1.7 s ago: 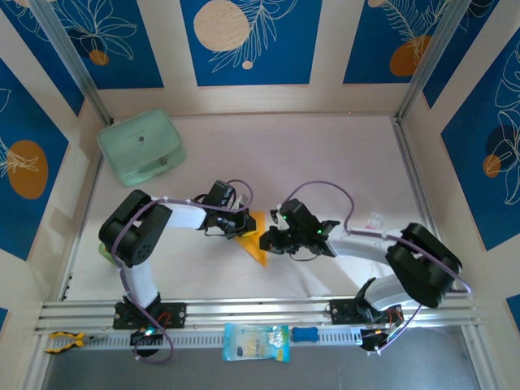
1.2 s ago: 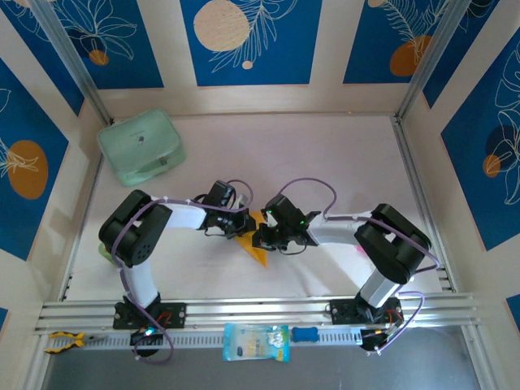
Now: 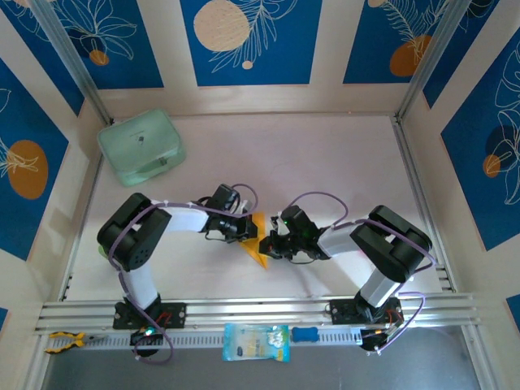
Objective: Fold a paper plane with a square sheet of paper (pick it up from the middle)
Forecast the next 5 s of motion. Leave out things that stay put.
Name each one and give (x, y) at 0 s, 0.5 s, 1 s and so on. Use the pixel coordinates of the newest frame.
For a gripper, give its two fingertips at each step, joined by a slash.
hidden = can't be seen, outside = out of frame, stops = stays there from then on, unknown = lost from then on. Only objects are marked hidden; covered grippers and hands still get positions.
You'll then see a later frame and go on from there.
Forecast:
robot's left gripper: (258, 238)/(258, 238) (255, 234)/(255, 234) (252, 223)/(252, 223) (240, 208)/(240, 207) (235, 199)/(236, 199) (254, 232)/(254, 232) stops
robot's right gripper: (259, 251)/(259, 251) (259, 251)/(259, 251) (259, 250)/(259, 250) (260, 251)/(260, 251) (261, 252)/(261, 252) (261, 253)/(261, 253) (256, 242)/(256, 242) (257, 249)/(257, 249) (252, 242)/(252, 242) (259, 252)/(259, 252) (259, 253)/(260, 253)

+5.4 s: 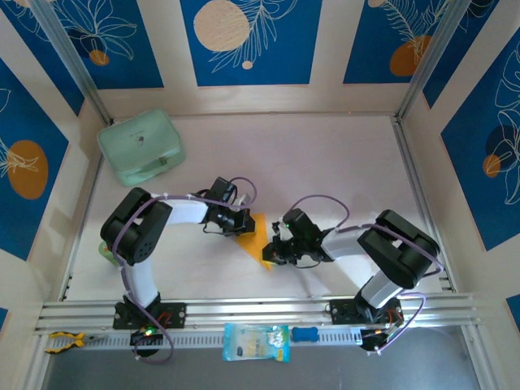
robot's right gripper: (262, 259)/(262, 259) (273, 273)/(273, 273) (262, 249)/(262, 249) (263, 255)/(263, 255) (263, 255)/(263, 255) (265, 255)/(265, 255) (269, 255)/(270, 256) (271, 258)/(278, 262) (270, 264)/(276, 267) (267, 262)/(273, 266) (267, 258)/(271, 261)

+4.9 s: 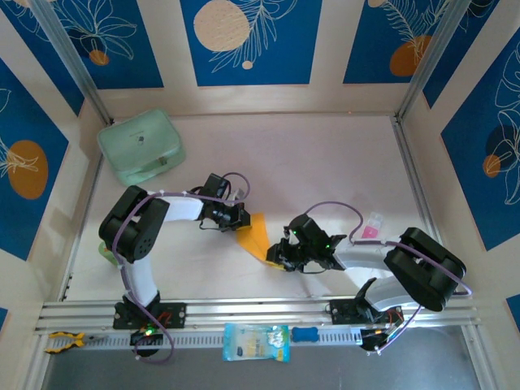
orange folded paper: (253, 236) (253, 236) (255, 233) (274, 223) (289, 213) (292, 207) (296, 205) (283, 216) (267, 227) (265, 229) (264, 231)
robot's left gripper: (251, 226)/(251, 226) (251, 225)/(251, 225) (244, 221)/(251, 218) (234, 216)/(243, 214) (230, 213)/(239, 212) (226, 211)/(236, 210) (220, 211)/(230, 209) (207, 208)/(219, 206) (200, 207)/(213, 205) (212, 211)/(222, 209) (221, 215)/(229, 212)
robot's right gripper: (267, 259)/(272, 262) (268, 259)/(270, 261) (273, 259)/(273, 259) (288, 249)/(288, 249) (301, 242)/(301, 242) (305, 237)/(305, 237) (316, 233)/(317, 232) (296, 242)/(296, 242) (268, 256)/(275, 250) (269, 240)/(272, 240) (262, 241)/(265, 243)

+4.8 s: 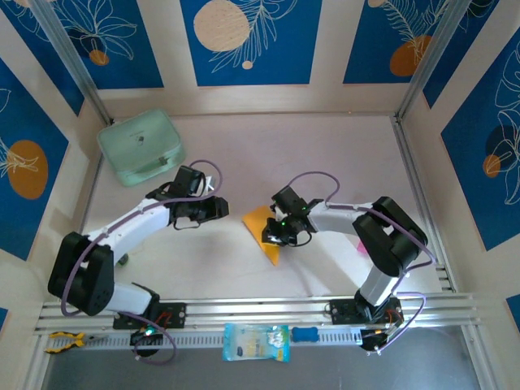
robot's left gripper: (218, 214)/(227, 212) (225, 217)/(231, 215) (228, 217)/(233, 215) (237, 221)/(240, 219) (247, 226)/(251, 225) (253, 230)/(256, 229) stops
robot's right gripper: (265, 242)/(268, 242) (253, 245)/(256, 247) (258, 236)/(262, 240) (272, 233)/(276, 235) (279, 235)/(283, 237) (280, 237)/(284, 240) (278, 234)/(284, 239) (276, 237)/(282, 242) (272, 234)/(277, 239) (268, 230)/(274, 235) (268, 226)/(272, 230)

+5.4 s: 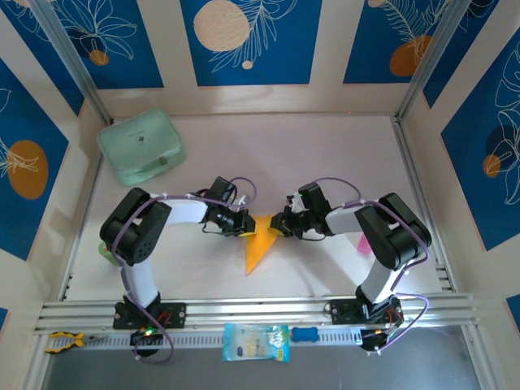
orange folded paper: (261, 239) (266, 237) (272, 235) (269, 235) (267, 232) stops
robot's left gripper: (253, 233)/(255, 232) (248, 225)/(254, 223) (242, 225)/(250, 223) (243, 226)/(250, 225) (253, 240)/(262, 245) (257, 248)/(266, 258) (256, 250)/(264, 258) (255, 251)/(261, 256) (254, 249)/(261, 255) (254, 249)/(259, 253) (255, 249)/(257, 251)
robot's right gripper: (269, 227)/(270, 228) (279, 227)/(279, 227) (284, 228)/(284, 229) (281, 226)/(281, 227) (277, 222)/(278, 223) stops

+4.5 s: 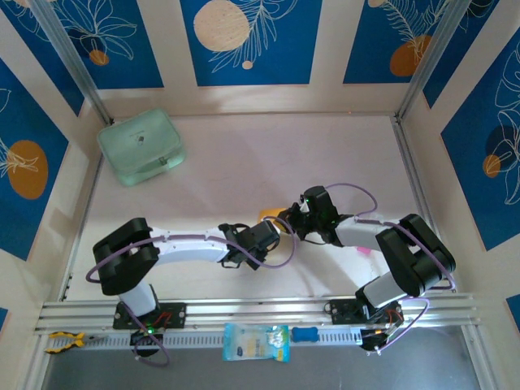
orange folded paper: (266, 231) (267, 230) (268, 230) (270, 231) (273, 232) (275, 233) (279, 236) stops
robot's left gripper: (254, 249)/(259, 253) (255, 249)/(257, 251) (256, 250)/(256, 250) (259, 248)/(260, 249) (263, 248)/(264, 249) (266, 251)/(267, 251) (272, 255)/(272, 255) stops
robot's right gripper: (276, 221)/(276, 221) (276, 221)/(277, 221) (287, 213)/(294, 221) (304, 226)/(311, 236) (302, 228)/(309, 238) (297, 231)/(304, 239) (287, 234)/(291, 237) (278, 232)/(279, 233) (277, 232)/(278, 233) (282, 232)/(282, 233) (282, 235)/(282, 236)

